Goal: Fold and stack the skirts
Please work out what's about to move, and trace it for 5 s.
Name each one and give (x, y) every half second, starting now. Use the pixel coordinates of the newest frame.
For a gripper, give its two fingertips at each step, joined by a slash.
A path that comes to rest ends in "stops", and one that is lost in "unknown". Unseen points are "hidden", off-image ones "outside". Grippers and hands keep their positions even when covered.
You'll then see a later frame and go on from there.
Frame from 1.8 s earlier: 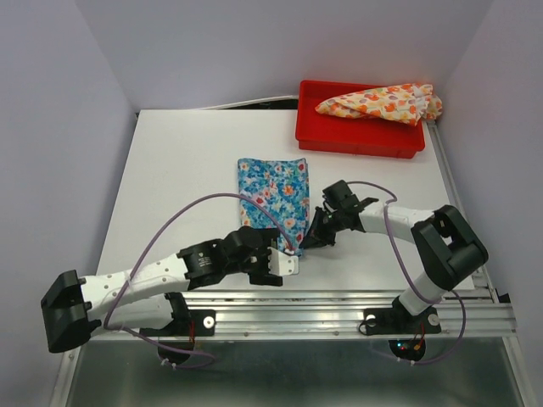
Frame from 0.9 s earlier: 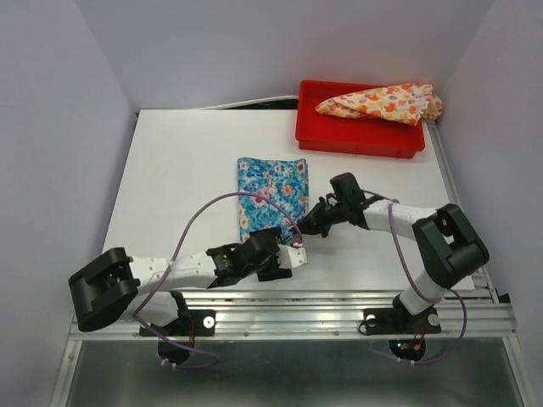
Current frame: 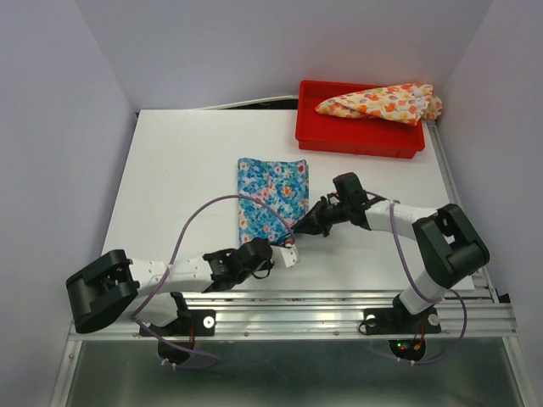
blue floral skirt: (272, 201) (281, 217) (288, 232) (282, 240) (281, 240) (281, 239) (276, 234) stops
robot's left gripper: (263, 247)/(263, 247) (271, 257)/(271, 257) (282, 270)/(282, 270) (283, 248)/(283, 248) (276, 243)/(276, 243) (275, 244)/(275, 244) (270, 219)/(270, 219) (269, 208)/(269, 209) (269, 172)/(271, 199) (238, 169)/(254, 189) (249, 212)/(263, 222)
robot's right gripper: (290, 228)/(291, 230) (292, 197)/(304, 212) (283, 215)/(291, 217) (276, 248)/(283, 249) (271, 234)/(281, 232) (274, 209)/(280, 205) (277, 219)/(278, 219) (277, 222)/(278, 222) (277, 222)/(279, 222) (283, 187)/(287, 186) (290, 209)/(294, 208)

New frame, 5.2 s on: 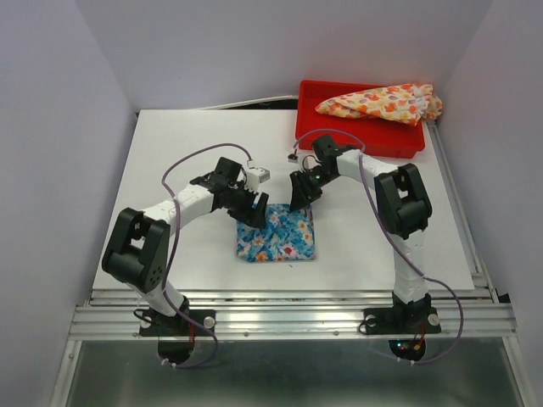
blue floral skirt: (275, 232) (275, 232) (275, 232) (273, 230) (270, 226) (270, 226) (270, 225) (269, 225) (269, 222) (269, 214) (266, 210)
robot's left gripper: (252, 218)/(266, 226) (260, 223)/(260, 223) (256, 213)/(272, 226) (256, 224)/(266, 233) (253, 211)/(254, 211) (254, 213)/(254, 214) (251, 211)/(252, 212) (250, 207)/(250, 207) (251, 206)/(252, 207) (247, 198)/(250, 199) (228, 153)/(254, 161)
robot's right gripper: (290, 210)/(296, 209) (291, 210)/(296, 208) (292, 211)/(297, 209) (292, 211)/(297, 210) (294, 211)/(297, 209) (288, 200)/(294, 197) (283, 194)/(287, 192) (282, 202)/(282, 202) (282, 199)/(285, 196) (305, 178)/(317, 174) (316, 178)/(334, 174)

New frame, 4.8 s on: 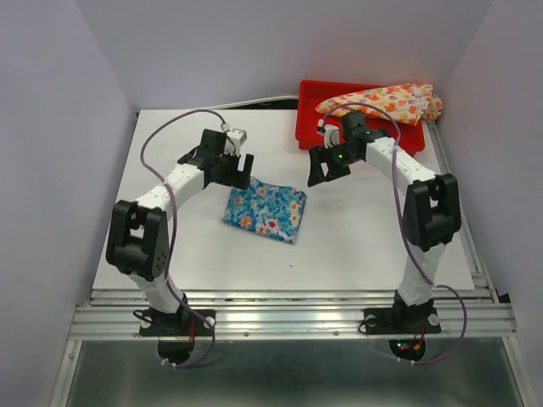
blue floral skirt: (266, 210) (266, 210) (248, 187) (221, 160) (199, 143) (194, 137) stops
orange floral skirt: (386, 103) (386, 103) (386, 103) (386, 103) (386, 103) (386, 103) (386, 103) (386, 103) (386, 103) (386, 97) (387, 89)
robot's left gripper: (226, 177)/(250, 183) (249, 198)/(273, 208) (253, 204)/(277, 210) (205, 168)/(229, 167) (184, 144)/(206, 148) (185, 138)/(207, 144) (168, 97)/(192, 106) (169, 83)/(202, 96) (214, 158)/(236, 172) (217, 167)/(238, 179) (217, 168)/(239, 180)
robot's right gripper: (309, 185)/(325, 180) (319, 175)/(338, 172) (321, 176)/(342, 174) (326, 176)/(347, 174) (328, 179)/(349, 177) (327, 184)/(348, 182) (327, 173)/(349, 172) (350, 134)/(376, 127) (346, 108)/(367, 91) (345, 113)/(359, 99) (360, 92)/(360, 92)

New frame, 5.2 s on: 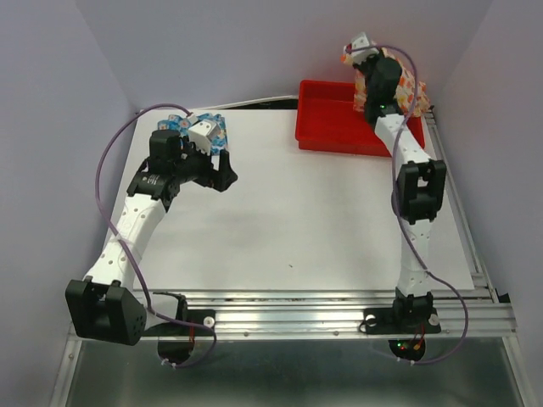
orange floral skirt: (387, 85) (367, 122) (352, 178) (340, 222) (343, 225) (346, 227) (332, 220) (301, 214) (297, 212) (293, 211) (297, 208)
robot's left gripper: (215, 165)/(237, 176) (209, 153)/(233, 165) (215, 176)/(235, 190) (263, 226)/(276, 234) (282, 246)/(296, 245) (299, 260)/(307, 259) (263, 228)/(263, 228) (235, 207)/(235, 207) (237, 194)/(237, 194) (217, 172)/(228, 185) (222, 206)/(234, 206)
robot's right gripper: (378, 49)/(378, 49) outside (335, 176)/(335, 176) (340, 182)/(340, 182) (347, 191)/(347, 191) (349, 198)/(349, 198) (351, 191)/(374, 199) (330, 175)/(348, 177) (320, 172)/(331, 183) (321, 175)/(321, 175) (323, 171)/(323, 171)

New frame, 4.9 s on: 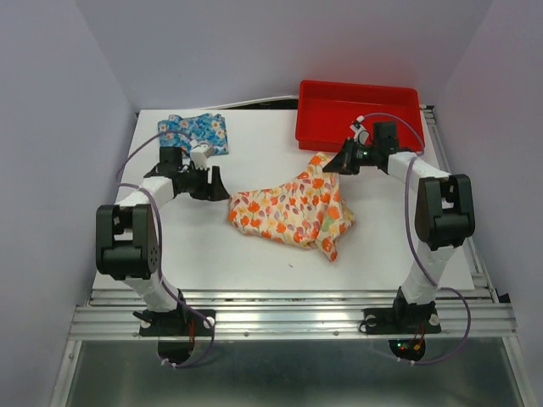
orange floral skirt: (297, 209) (297, 202) (296, 189) (292, 180) (291, 192) (284, 218) (282, 217) (280, 216) (275, 214) (271, 208) (270, 207)
robot's left gripper: (216, 194)/(229, 196) (234, 200)/(240, 198) (229, 168)/(229, 168) (207, 114)/(207, 114) (205, 172)/(205, 172) (210, 174)/(227, 178) (200, 164)/(219, 168) (215, 200)/(223, 201) (225, 189)/(230, 190) (240, 159)/(252, 167) (222, 169)/(236, 177)
robot's right gripper: (323, 170)/(323, 170) (323, 171)/(323, 171) (328, 143)/(328, 143) (351, 98)/(351, 98) (356, 149)/(356, 149) (329, 171)/(343, 175) (336, 164)/(345, 165) (333, 205)/(337, 207) (318, 244)/(320, 245) (292, 200)/(297, 199) (314, 195)/(318, 194)

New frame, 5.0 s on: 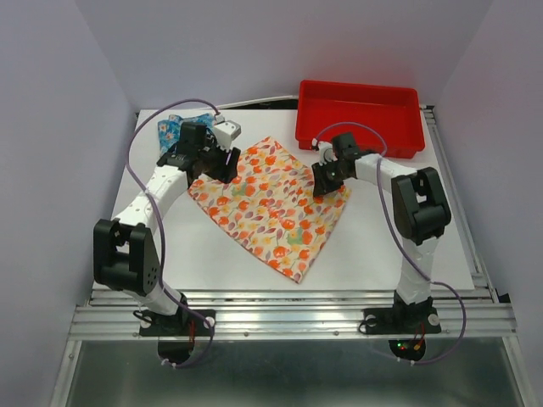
orange floral skirt: (270, 206) (268, 221) (273, 234) (286, 241) (289, 244) stops
robot's left gripper: (222, 166)/(237, 174) (222, 178)/(236, 185) (246, 183)/(256, 190) (273, 197)/(282, 207) (250, 146)/(259, 160) (246, 153)/(252, 167) (247, 169)/(251, 181) (248, 172)/(251, 182) (251, 171)/(251, 171) (250, 167)/(253, 176) (249, 174)/(249, 174)
robot's right gripper: (313, 194)/(317, 193) (316, 230)/(319, 229) (303, 250)/(307, 249) (320, 171)/(331, 168) (328, 181)/(335, 174) (330, 191)/(334, 185) (330, 190)/(331, 188) stops

